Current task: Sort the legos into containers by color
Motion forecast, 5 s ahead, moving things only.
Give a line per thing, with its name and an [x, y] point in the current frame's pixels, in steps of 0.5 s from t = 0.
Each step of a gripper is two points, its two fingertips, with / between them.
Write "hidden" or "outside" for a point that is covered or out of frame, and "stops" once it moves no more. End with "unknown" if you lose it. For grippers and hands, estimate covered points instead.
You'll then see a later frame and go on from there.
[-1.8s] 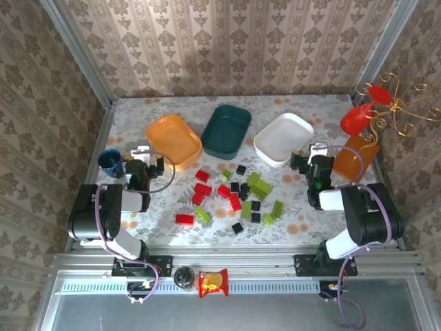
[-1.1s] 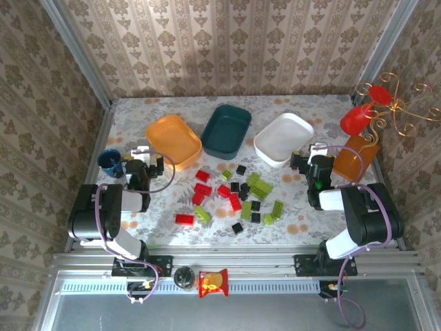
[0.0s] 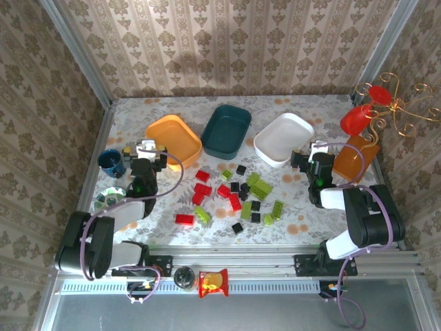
long green lego brick: [277, 210] [277, 210] [277, 210] [277, 210] [277, 210] [277, 210] [280, 203] hidden [279, 148] stops
robot's left gripper: [131, 147]/[157, 146] [123, 145]/[149, 137] [126, 153]/[142, 139] [165, 161]/[182, 155] [169, 178]/[187, 172] [168, 178]/[187, 172] [168, 179]/[187, 173] [168, 181]/[188, 174] [165, 185]/[185, 179] [176, 195]/[197, 195] [186, 195]/[201, 198]
robot's right gripper: [299, 151]/[323, 153] [293, 134]/[319, 139] [277, 147]/[299, 155] [262, 185]/[282, 186] [275, 204]/[290, 208] [273, 208]/[286, 212] [276, 201]/[283, 203] [272, 139]/[279, 141] [273, 138]/[285, 142] [270, 139]/[288, 144] [270, 146]/[288, 151]

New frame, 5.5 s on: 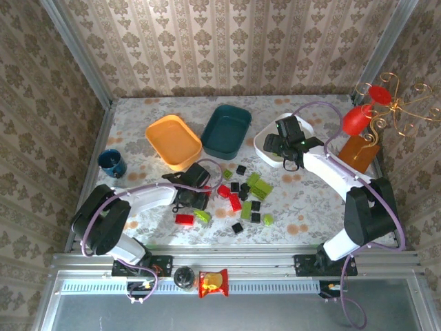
black lego brick: [237, 228] [237, 228] [237, 228] [237, 228] [237, 228] [237, 228] hidden hidden hidden hidden [227, 145]
robot's left gripper: [191, 199]/[202, 203] [194, 195]/[202, 197] [188, 172]/[196, 174] [171, 139]/[178, 138] [171, 142]/[177, 141] [167, 139]/[181, 136] [163, 143]/[186, 139] [160, 157]/[183, 154] [159, 159]/[182, 155] [159, 166]/[182, 162] [163, 173]/[186, 169]
robot's right gripper: [271, 144]/[289, 149] [271, 144]/[289, 149] [272, 143]/[290, 149] [273, 148]/[291, 154] [272, 152]/[291, 157] [265, 156]/[284, 161] [228, 218]/[242, 209] [237, 236]/[247, 227] [233, 231]/[239, 225] [221, 168]/[228, 165] [220, 138]/[228, 137]

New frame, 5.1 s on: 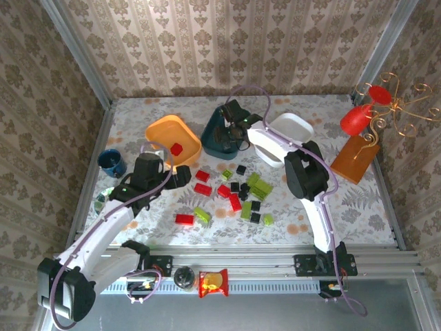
small green lego brick: [268, 219] [268, 219] [268, 219] [268, 219] hidden hidden hidden [277, 147] stops
robot's left gripper: [164, 175]/[186, 171] [165, 179]/[188, 175] [172, 181]/[194, 178] [172, 181]/[194, 178] [172, 182]/[194, 179] [172, 182]/[194, 179] [170, 188]/[192, 184] [176, 205]/[200, 207] [171, 220]/[195, 222] [177, 219]/[194, 221] [173, 200]/[189, 200]
robot's right gripper: [219, 137]/[231, 136] [227, 142]/[244, 141] [258, 204]/[274, 202] [263, 217]/[274, 215] [267, 213]/[272, 212] [280, 140]/[285, 141] [273, 142]/[284, 144] [272, 137]/[287, 141] [272, 140]/[288, 144] [273, 135]/[289, 139] [273, 136]/[289, 140]

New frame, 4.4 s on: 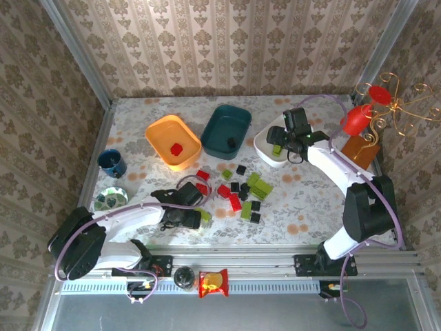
long green lego brick: [202, 214] [202, 214] [202, 214] [202, 214] [202, 214] [202, 214] hidden hidden [226, 178] hidden hidden
robot's left gripper: [176, 219]/[194, 222] [176, 210]/[191, 211] [168, 147]/[183, 144] [165, 141]/[179, 137] [162, 130]/[183, 123] [182, 159]/[205, 158] [151, 184]/[176, 179] [148, 186]/[173, 181] [152, 186]/[177, 181] [157, 184]/[181, 179] [165, 186]/[189, 184]
robot's right gripper: [273, 136]/[289, 140] [273, 135]/[289, 140] [273, 138]/[289, 142] [267, 145]/[283, 149] [259, 155]/[276, 157] [243, 185]/[259, 182] [201, 215]/[211, 204] [202, 219]/[206, 214] [224, 186]/[228, 183] [278, 135]/[283, 136] [281, 133]/[295, 136]

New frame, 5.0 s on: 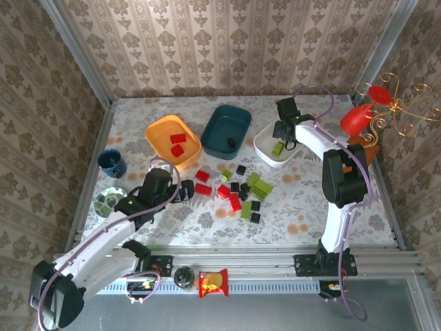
short red lego brick: [202, 176] hidden hidden hidden hidden hidden [170, 143] hidden [169, 144] stops
robot's left gripper: [165, 186]/[189, 184] [183, 172]/[205, 175] [193, 171]/[210, 176] [198, 176]/[208, 179] [178, 150]/[189, 151] [158, 138]/[168, 136] [153, 126]/[177, 121] [172, 143]/[195, 142] [173, 169]/[196, 168] stops
robot's right gripper: [281, 133]/[295, 136] [270, 136]/[287, 138] [270, 138]/[289, 140] [271, 138]/[289, 141] [270, 141]/[288, 144] [265, 150]/[283, 151] [253, 172]/[271, 171] [249, 217]/[267, 212] [251, 221]/[267, 216] [253, 218]/[269, 213] [258, 215]/[266, 214]

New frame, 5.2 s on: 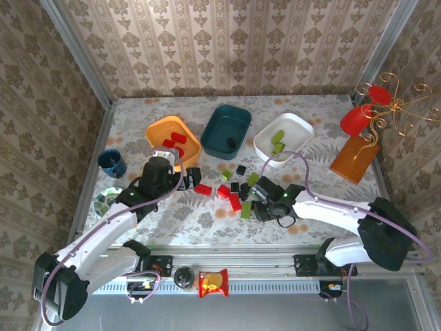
long red lego brick: [203, 189] [203, 189] [203, 189] [203, 189] hidden [203, 189] hidden hidden hidden [174, 152] hidden
robot's left gripper: [174, 171]/[197, 170] [174, 173]/[197, 173] [173, 175]/[196, 175] [174, 179]/[197, 179] [185, 186]/[207, 190] [190, 189]/[209, 196] [194, 187]/[211, 194] [193, 179]/[206, 184] [164, 143]/[179, 143] [159, 140]/[179, 138] [165, 135]/[189, 132]
robot's right gripper: [261, 213]/[268, 211] [251, 171]/[258, 170] [223, 131]/[229, 131] [213, 131]/[228, 129] [227, 138]/[243, 136] [235, 151]/[251, 150] [236, 148]/[253, 147] [238, 148]/[254, 147] [241, 151]/[258, 151] [245, 154]/[263, 154] [239, 162]/[254, 161]

